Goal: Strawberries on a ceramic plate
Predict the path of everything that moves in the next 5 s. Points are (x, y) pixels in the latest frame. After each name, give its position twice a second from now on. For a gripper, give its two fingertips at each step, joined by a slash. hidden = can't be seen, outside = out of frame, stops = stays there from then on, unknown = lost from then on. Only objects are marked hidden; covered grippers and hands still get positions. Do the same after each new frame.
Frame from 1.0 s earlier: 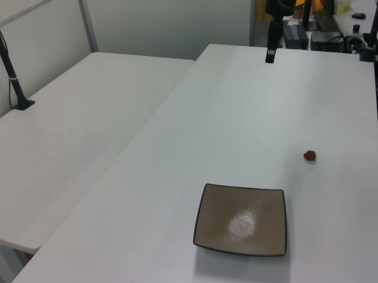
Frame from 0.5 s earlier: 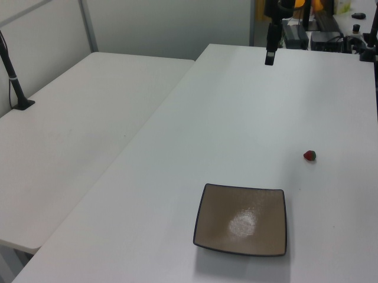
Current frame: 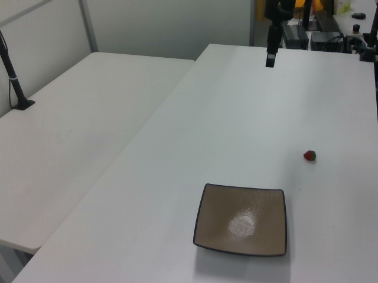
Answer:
red strawberry: (310, 156) (310, 156) (310, 156) (310, 156) (310, 156) (310, 156) (310, 156) (310, 156) (310, 156) (306, 133) (295, 97)
gripper: (272, 58)/(270, 67) (289, 70)/(288, 80) (308, 90)/(310, 101) (326, 112)/(331, 127) (315, 129)/(319, 144) (308, 137)/(310, 153) (306, 146)/(307, 161) (310, 148)/(311, 162) (311, 154)/(312, 160) (308, 136)/(309, 141) (297, 96)/(296, 101)

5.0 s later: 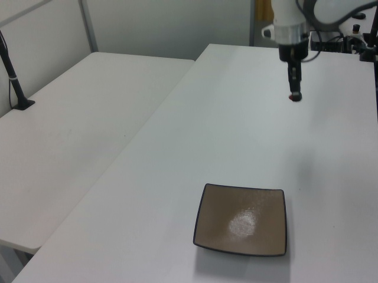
red strawberry: (295, 97) (277, 89) (252, 123) (233, 174) (233, 211) (231, 222) stops
gripper: (297, 96)/(297, 101) (280, 86)/(280, 90) (254, 122)/(253, 127) (235, 172)/(233, 177) (235, 211)/(233, 218) (235, 220)/(231, 230) (236, 209)/(228, 228) (248, 151)/(240, 167) (281, 79)/(269, 92) (294, 49)/(286, 60) (282, 42)/(276, 52)

